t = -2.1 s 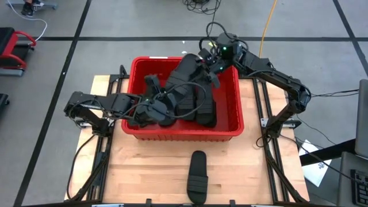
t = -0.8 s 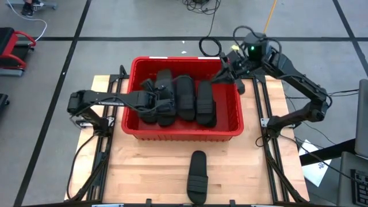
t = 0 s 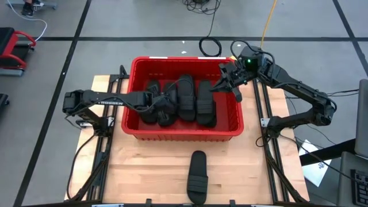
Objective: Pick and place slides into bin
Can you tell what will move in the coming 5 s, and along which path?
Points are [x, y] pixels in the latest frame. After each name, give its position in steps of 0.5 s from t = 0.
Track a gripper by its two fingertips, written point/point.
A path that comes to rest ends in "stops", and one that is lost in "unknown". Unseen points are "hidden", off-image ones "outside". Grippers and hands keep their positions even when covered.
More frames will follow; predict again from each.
robot's left gripper: [166, 101]/[166, 101] [167, 108]/[167, 110] [167, 105]/[167, 109] [169, 99]/[169, 104] [169, 96]/[170, 98] [178, 95]/[178, 95] [179, 133]/[179, 133] [194, 191]/[194, 191] [206, 174]/[206, 174] [203, 175]/[203, 176] [198, 172]/[197, 181]
robot's right gripper: [211, 90]/[211, 90] [211, 90]/[211, 90] [212, 92]/[212, 92] [212, 91]/[212, 91] [212, 89]/[212, 89] [212, 91]/[212, 91] [223, 107]/[223, 107] [233, 117]/[233, 117] [239, 122]/[239, 122] [244, 125]/[244, 125] [242, 124]/[242, 124]

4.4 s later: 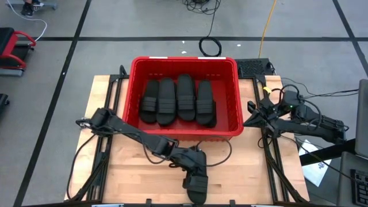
black slide sandal: [197, 178] [197, 178] [197, 178] [197, 178] [199, 177] [190, 166] [164, 147] [144, 124] [140, 97] [133, 81] [139, 84]
robot's left gripper: [205, 174]/[205, 174] [198, 173]/[197, 181] [194, 170]/[192, 182] [197, 177]/[194, 187] [199, 185]/[198, 187] [194, 180]/[194, 181] [153, 161]/[153, 161] [145, 140]/[145, 140] [136, 97]/[136, 97] [139, 92]/[139, 92] [138, 91]/[138, 91]
robot's right gripper: [244, 125]/[244, 125] [243, 124]/[243, 124] [242, 123]/[242, 123] [242, 123]/[242, 123] [242, 123]/[242, 123] [242, 123]/[242, 123] [240, 118]/[240, 118] [239, 110]/[239, 110] [238, 102]/[238, 102] [237, 96]/[237, 96] [235, 95]/[235, 95]

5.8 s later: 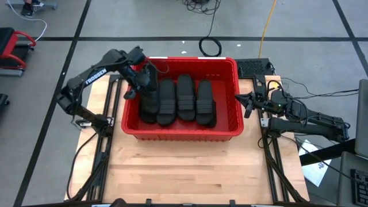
robot's left gripper: [147, 94]/[147, 94] [143, 100]/[143, 100] [147, 100]/[147, 100] [148, 91]/[147, 93] [142, 84]/[141, 91] [126, 89]/[126, 90] [125, 81]/[125, 81] [137, 96]/[137, 96] [138, 99]/[138, 99] [136, 107]/[136, 107] [129, 111]/[129, 111]
robot's right gripper: [234, 96]/[234, 96] [234, 96]/[234, 96] [234, 95]/[234, 95] [234, 96]/[234, 96] [234, 95]/[234, 95] [233, 87]/[233, 87] [224, 101]/[224, 101] [228, 110]/[228, 110] [234, 114]/[234, 114] [234, 116]/[234, 116] [235, 111]/[235, 111]

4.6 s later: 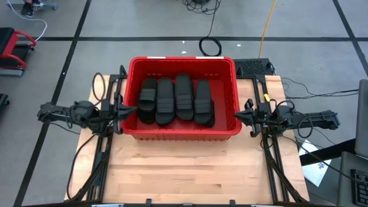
robot's left gripper: [137, 108]/[137, 108] [129, 112]/[129, 112] [129, 115]/[129, 115] stops

